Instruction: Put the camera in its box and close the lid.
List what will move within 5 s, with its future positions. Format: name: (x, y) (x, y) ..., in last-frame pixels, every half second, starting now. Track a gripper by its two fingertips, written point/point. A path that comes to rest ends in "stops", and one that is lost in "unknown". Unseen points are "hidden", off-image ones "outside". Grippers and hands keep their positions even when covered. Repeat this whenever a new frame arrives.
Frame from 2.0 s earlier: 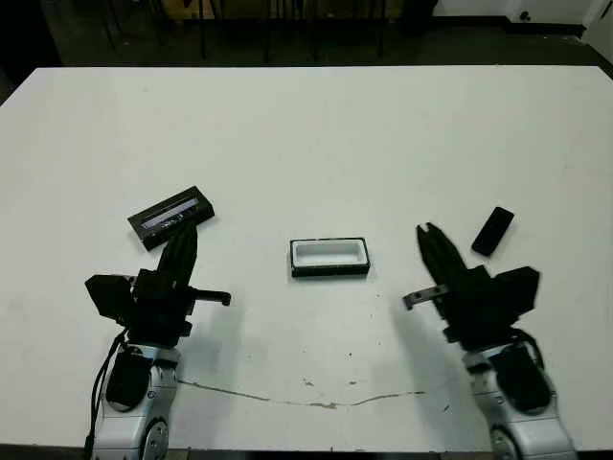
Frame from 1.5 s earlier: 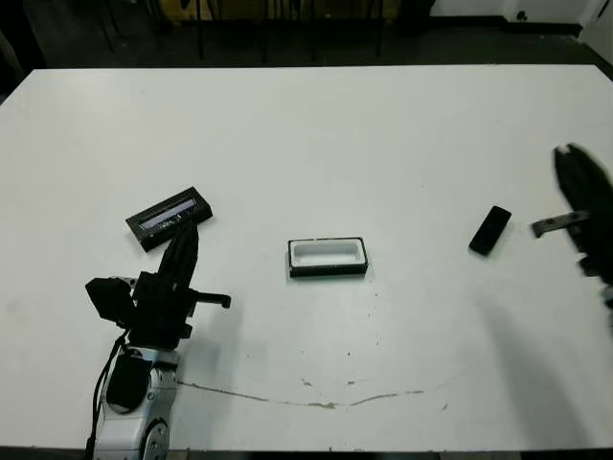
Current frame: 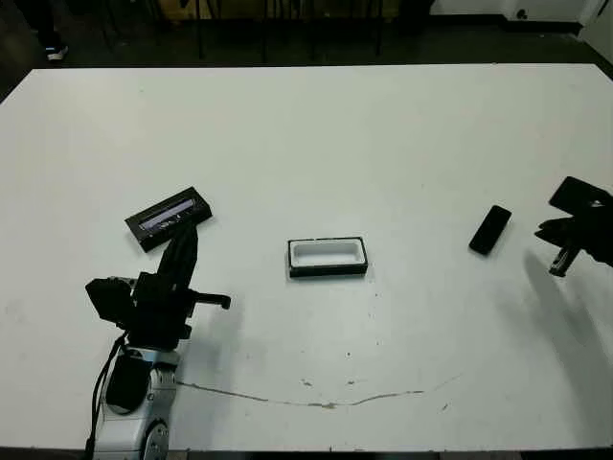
small black camera: (490, 231) (490, 231) (487, 229) (475, 227) (451, 225) (440, 227) stops
right gripper: (534, 234)/(539, 225) (509, 240)/(513, 233) (501, 232)/(505, 225) (484, 225)/(488, 218) (456, 218)/(460, 210) (446, 214)/(450, 206) (458, 200)/(465, 191) (470, 186)/(480, 177) (472, 186)/(487, 171) (435, 240)/(463, 202) (430, 248)/(472, 205)

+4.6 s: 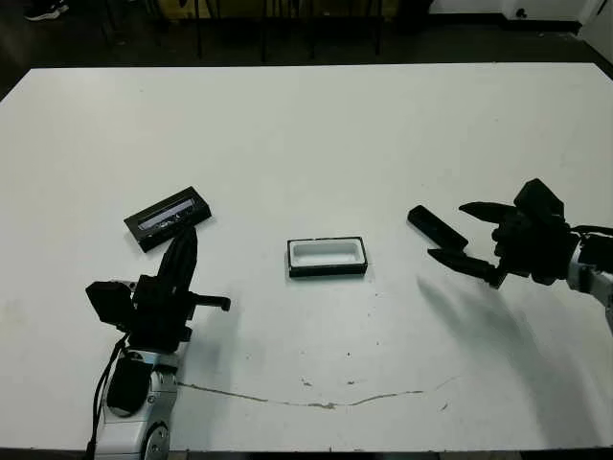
small black camera: (438, 230) (438, 230) (438, 230) (438, 230) (437, 234) (436, 237) (440, 235) (410, 194) (360, 196) (336, 225) (330, 241)
right gripper: (427, 251)/(458, 208) (430, 247)/(475, 204) (421, 257)/(464, 218) (421, 261)/(464, 226) (426, 256)/(454, 229) (430, 251)/(445, 231) (435, 246)/(446, 228) (407, 208)/(417, 187) (361, 209)/(365, 184) (340, 235)/(340, 211) (335, 251)/(334, 228)

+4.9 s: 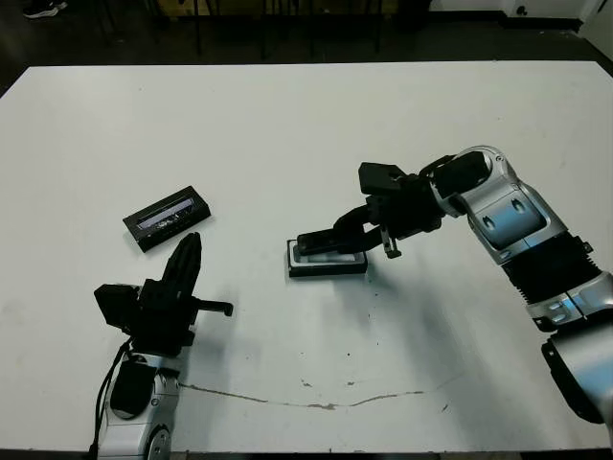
small black camera: (330, 241) (328, 244) (325, 247) (323, 250) stops
left gripper: (191, 232)/(198, 233) (191, 233)/(199, 233) (191, 233)/(199, 233) (192, 234)/(199, 234) (188, 231)/(196, 232) (185, 229)/(193, 229) (182, 226)/(191, 227) (179, 184)/(197, 206) (176, 142)/(203, 186) (174, 151)/(203, 201) (171, 188)/(197, 233)
right gripper: (336, 250)/(334, 227) (331, 253)/(330, 231) (325, 255)/(327, 235) (320, 258)/(323, 240) (340, 232)/(357, 204) (360, 207)/(391, 169) (380, 181)/(425, 134) (405, 196)/(434, 166) (429, 211)/(442, 197) (441, 219)/(447, 212) (444, 222)/(451, 216)

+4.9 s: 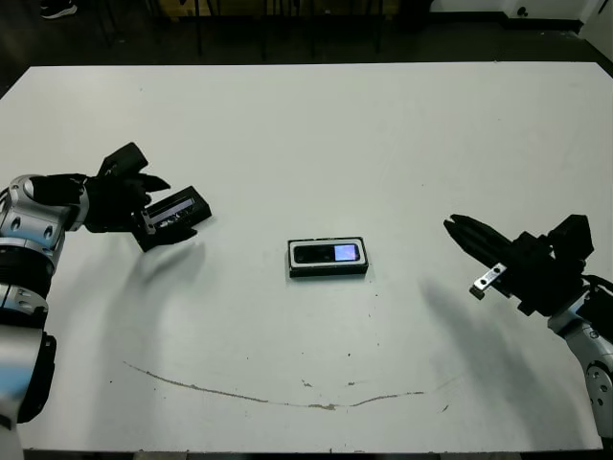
black box lid: (168, 219) (168, 219) (168, 219) (168, 219) (175, 222) (182, 222) (207, 212) (267, 201) (289, 221) (286, 236) (298, 246)
left gripper: (171, 187)/(198, 232) (167, 191)/(193, 238) (163, 196)/(188, 243) (159, 200)/(183, 249) (162, 213)/(184, 244) (165, 218)/(188, 241) (187, 210)/(212, 235) (244, 194)/(265, 228) (268, 211)/(284, 247) (264, 225)/(282, 259) (277, 239)/(289, 274)
right gripper: (443, 221)/(450, 216) (445, 222)/(452, 216) (447, 223)/(453, 217) (448, 223)/(455, 218) (448, 223)/(455, 217) (449, 224)/(456, 218) (449, 227)/(456, 221) (442, 229)/(448, 224) (440, 229)/(446, 223) (439, 234)/(445, 228) (439, 236)/(444, 230)

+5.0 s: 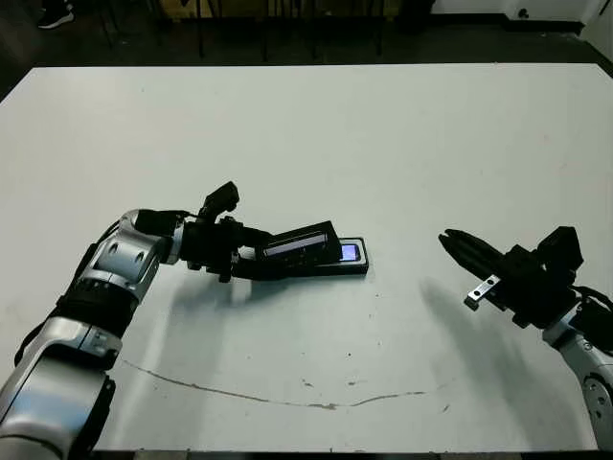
black box lid: (298, 246) (299, 247) (314, 247) (328, 250) (333, 252) stops
left gripper: (277, 239)/(289, 274) (278, 239)/(291, 276) (292, 238)/(303, 275) (306, 236)/(316, 276) (311, 236)/(319, 277) (312, 236)/(318, 277) (311, 233)/(315, 279) (313, 227)/(313, 282) (279, 230)/(278, 288) (221, 214)/(240, 267) (233, 174)/(265, 202)

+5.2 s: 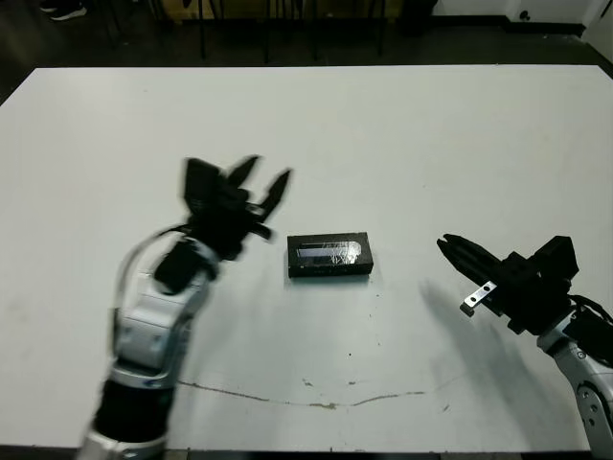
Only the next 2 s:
left gripper: (260, 155)/(291, 169) (345, 218)/(351, 220) (351, 229)/(357, 233) (345, 227)/(351, 231) (286, 229)/(293, 233)

